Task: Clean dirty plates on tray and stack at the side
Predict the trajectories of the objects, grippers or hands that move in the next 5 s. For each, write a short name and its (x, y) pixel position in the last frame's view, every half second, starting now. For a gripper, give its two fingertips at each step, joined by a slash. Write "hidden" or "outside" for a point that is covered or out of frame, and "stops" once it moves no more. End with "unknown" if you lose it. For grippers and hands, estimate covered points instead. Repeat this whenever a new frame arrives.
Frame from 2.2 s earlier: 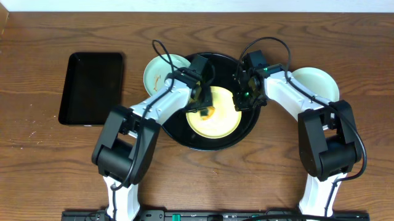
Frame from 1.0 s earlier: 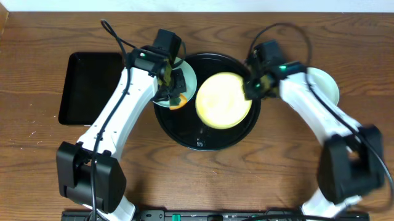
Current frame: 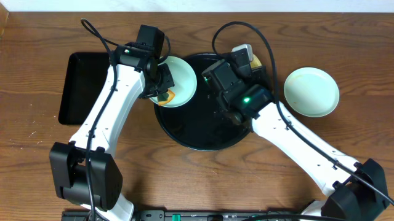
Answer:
yellow plate: (247, 80) (249, 75) (238, 88) (265, 80) (312, 80) (313, 92) stops
pale green plate: (171, 82) (171, 82) (171, 82) (171, 82) (171, 82) (171, 82) (171, 82) (171, 82) (173, 84) (180, 95) (215, 91)
green and yellow sponge: (165, 96) (165, 96) (165, 96) (165, 96) (165, 96) (164, 95) (157, 94) (145, 91) (145, 91) (145, 91) (166, 96)
robot's left gripper: (159, 89)/(160, 88) (159, 89)/(160, 88) (159, 89)/(160, 88) (159, 89)/(160, 88) (159, 88)/(161, 87) (160, 88)/(161, 87) (148, 85)/(149, 84) (138, 84)/(139, 83) (138, 84)/(139, 83) (138, 84)/(140, 83) (163, 89)/(164, 89)
robot's right gripper: (262, 70)/(262, 70) (266, 67)/(266, 67) (258, 74)/(258, 74) (297, 74)/(297, 74) (351, 85)/(351, 85) (333, 94)/(347, 101) (282, 61)/(298, 64) (202, 67)/(215, 66) (190, 81)/(195, 81) (203, 94)/(203, 94) (242, 91)/(242, 91)

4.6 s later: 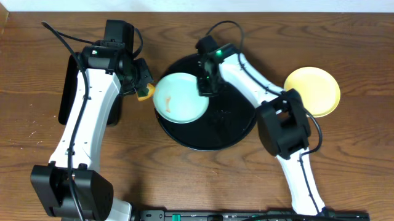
pale green plate: (181, 98) (215, 94) (214, 104) (210, 107) (208, 109) (205, 107) stops
green and yellow sponge: (145, 91) (170, 97) (186, 101) (196, 109) (207, 111) (197, 116) (195, 113) (193, 107) (201, 109) (185, 104) (172, 96)
robot's left gripper: (140, 84)/(141, 83) (167, 90)/(168, 89) (187, 91)/(188, 91) (191, 110)/(192, 110) (207, 106)/(208, 106) (188, 117)/(189, 117) (194, 101)/(195, 101) (183, 106)/(184, 106) (206, 100)/(207, 99) (179, 102)/(180, 102) (167, 87)/(168, 87)
robot's right gripper: (210, 94)/(210, 94) (243, 96)/(243, 96) (237, 100)/(237, 100) (232, 101)/(232, 101) (231, 102)/(231, 102) (228, 102)/(228, 102) stops

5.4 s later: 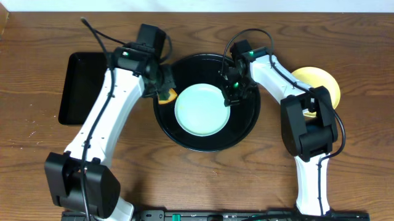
pale green plate: (203, 110) (222, 91) (236, 78) (235, 75) (233, 73) (233, 69) (234, 64) (228, 69) (236, 80) (290, 74) (321, 85)
green and yellow sponge: (166, 95) (142, 91) stops
robot's left gripper: (160, 87)/(162, 87) (134, 84)/(137, 83) stops
robot's right gripper: (227, 105)/(227, 105) (249, 82)/(249, 82) (261, 68)/(261, 68) (246, 65)/(246, 65) (250, 63)/(250, 63) (253, 62)/(253, 62) (252, 55)/(252, 55) (241, 61)/(241, 61) (258, 64)/(258, 64) (329, 69)/(329, 69) (356, 80)/(357, 80)

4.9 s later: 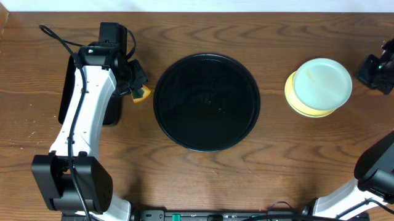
pale green plate: (322, 84) (315, 89) (313, 91) stops
green and yellow sponge: (140, 93) (139, 92) (118, 87) (98, 89) (100, 98) stops
robot's left gripper: (133, 86)/(136, 85) (133, 86)/(136, 85) (110, 84)/(112, 83) (94, 83)/(95, 83) (93, 96)/(103, 93) (87, 99)/(105, 94) (77, 83)/(102, 74) stops
robot's right gripper: (359, 77)/(359, 77) (324, 74)/(329, 76) (264, 72)/(278, 73) (242, 75)/(258, 73) (242, 76)/(258, 74) (242, 77)/(259, 75) (260, 59)/(293, 54) (288, 80)/(329, 70) (310, 63)/(356, 60) (285, 107)/(322, 101) (278, 127)/(311, 122)

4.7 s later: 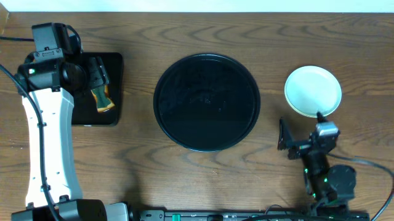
robot's left gripper: (78, 83)/(103, 74) (78, 83)/(103, 74) (78, 83)/(103, 74) (78, 83)/(103, 74) (77, 73)/(105, 65) (97, 110)/(122, 105) (104, 123)/(129, 121) (106, 127)/(131, 125) stops
robot's right gripper: (281, 121)/(314, 115) (278, 129)/(310, 124) stops

